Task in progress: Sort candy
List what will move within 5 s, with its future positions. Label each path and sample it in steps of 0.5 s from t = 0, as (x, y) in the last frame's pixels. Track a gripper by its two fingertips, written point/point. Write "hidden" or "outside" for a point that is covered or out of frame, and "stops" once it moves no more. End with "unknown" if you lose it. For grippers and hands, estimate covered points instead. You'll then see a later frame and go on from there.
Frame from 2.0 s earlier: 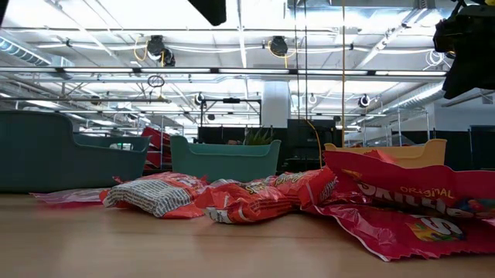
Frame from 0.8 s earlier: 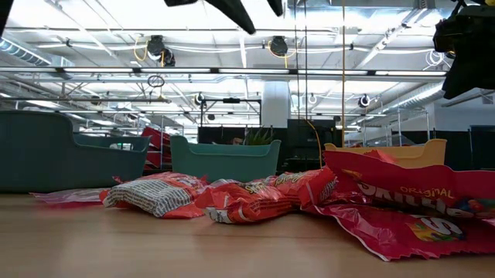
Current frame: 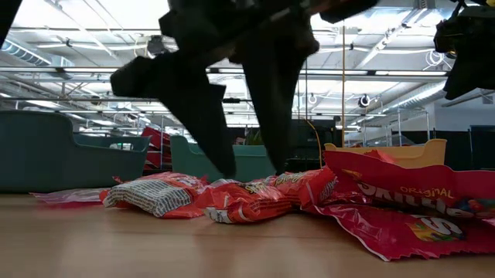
orange Reese's candy packet: (247, 202) (249, 202) (256, 136) (223, 89) (161, 84) (100, 79) (95, 83) (92, 86) (94, 85) (93, 147) hidden
robot's left gripper: (230, 173)/(279, 164) (218, 215)/(257, 214) (237, 165)/(256, 160) (208, 45)/(220, 40) (136, 35)/(144, 34) (91, 83)/(100, 80) (83, 90)/(91, 87) (82, 90)/(91, 87) (86, 89)/(95, 87) (79, 91)/(101, 85) (93, 87)/(115, 77)

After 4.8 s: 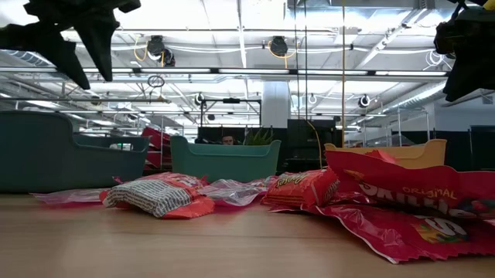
orange candy packet with white label: (156, 198) (156, 198) (156, 198) (156, 198) (156, 198) (156, 198) (156, 199) (146, 200) (134, 182) (129, 103) (106, 62)
robot's left gripper: (87, 89)/(109, 81) (127, 77)/(147, 62) (193, 87)/(214, 68) (262, 58)/(282, 31) (244, 58)/(253, 34) (201, 111)/(199, 103) (182, 177)/(174, 184) (162, 207)/(148, 220) (143, 186)/(142, 186) (159, 89)/(160, 88) (113, 59)/(114, 59)

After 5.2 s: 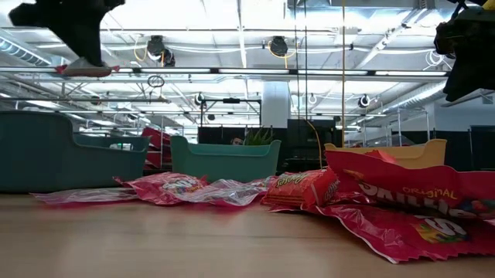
orange candy packet with white label: (87, 68) (90, 71) (113, 120) hidden hidden hidden hidden hidden hidden hidden hidden
robot's left gripper: (96, 67)/(97, 67) (98, 70)/(100, 69) (104, 68)/(111, 66) (108, 67)/(115, 65) (112, 66)/(120, 62) (151, 44)/(152, 38) (155, 49)/(156, 44) stops
robot's right gripper: (446, 95)/(449, 101) (446, 95)/(449, 101) (446, 95)/(449, 101) (446, 95)/(449, 101) (446, 95)/(449, 101) (446, 95)/(448, 101) (421, 81)/(421, 83) (415, 108)/(415, 109) (389, 116)/(389, 127) (399, 157)/(397, 166) (410, 188)/(405, 195)

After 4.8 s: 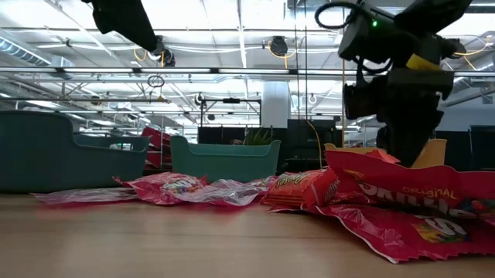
red Twizzlers packet: hidden hidden hidden (419, 153) (409, 150) (355, 124) (268, 94) (233, 106) (230, 156) hidden hidden
robot's right gripper: (398, 178)/(395, 186) (409, 189)/(408, 190) (414, 158)/(414, 158) (410, 139)/(410, 139) (407, 139)/(407, 139) (354, 100)/(354, 100) (263, 84)/(263, 84) (235, 101)/(235, 101) (234, 101)/(235, 103) (254, 87)/(257, 93) (293, 57)/(295, 66)

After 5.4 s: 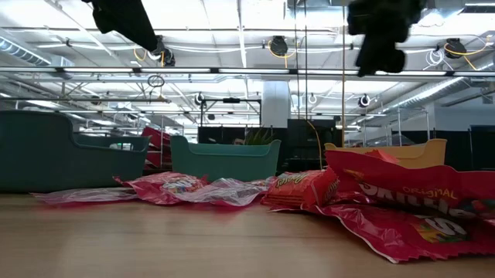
flat red candy packet: hidden hidden hidden hidden hidden hidden (412, 139) (324, 76) (252, 85) hidden hidden
yellow plastic bin: (385, 164) (385, 164) (385, 164) (381, 161) (371, 155) (366, 155) (372, 164) stops
robot's left gripper: (155, 50)/(156, 44) (155, 50)/(156, 45) (155, 50)/(156, 45) (155, 50)/(156, 44) (155, 50)/(156, 45) (155, 50)/(156, 44) (156, 50)/(156, 45) (156, 50)/(156, 45) (161, 45)/(162, 39) (169, 36)/(170, 29) (171, 38)/(173, 31)
robot's right gripper: (357, 67)/(359, 76) (401, 102)/(405, 112) (405, 131)/(409, 137) (408, 174)/(413, 176) (395, 203)/(404, 202) (402, 195)/(402, 195) (390, 142)/(391, 142) (305, 73)/(305, 73) (232, 94)/(235, 95) (231, 120)/(239, 123) (272, 82)/(280, 86)

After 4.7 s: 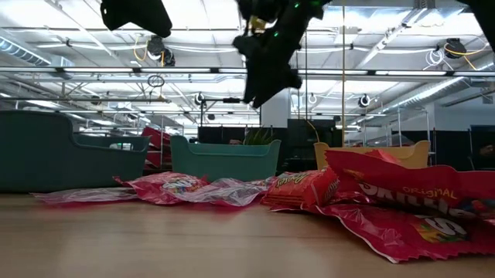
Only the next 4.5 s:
robot's left gripper: (169, 35)/(171, 28) (171, 43)/(173, 33) (175, 51)/(181, 37) stops
robot's right gripper: (246, 104)/(254, 108) (286, 77)/(294, 81) (357, 70)/(366, 80) (365, 80)/(374, 90) (369, 131)/(380, 136) (377, 171)/(389, 175) (370, 180)/(382, 185) (365, 177)/(365, 177) (363, 130)/(363, 130) (366, 75)/(366, 75)

